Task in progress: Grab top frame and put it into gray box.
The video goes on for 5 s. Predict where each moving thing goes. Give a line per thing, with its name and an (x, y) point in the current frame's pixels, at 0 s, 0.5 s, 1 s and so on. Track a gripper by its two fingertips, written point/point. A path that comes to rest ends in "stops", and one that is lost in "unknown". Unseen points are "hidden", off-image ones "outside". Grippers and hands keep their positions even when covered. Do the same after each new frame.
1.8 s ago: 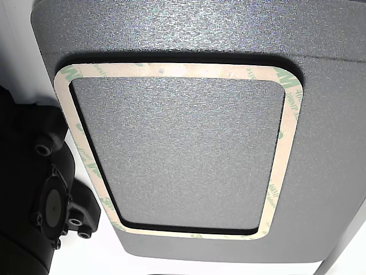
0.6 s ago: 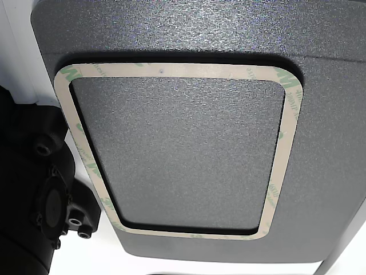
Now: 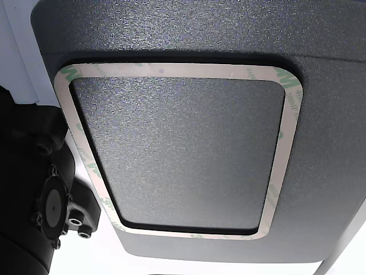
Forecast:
rectangular frame with adhesive backing: (181, 149) (181, 149) (181, 149) (181, 149) (181, 149) (181, 149) (181, 149) (181, 149) (183, 152) (186, 158) (190, 163)
black robot gripper: outside outside outside (267, 184)/(330, 195) (266, 156)/(332, 168) (262, 132)/(330, 144) (250, 119)/(310, 130) (250, 115)/(304, 124) (259, 118)/(305, 125) (274, 124)/(309, 131) (288, 131)/(312, 136)

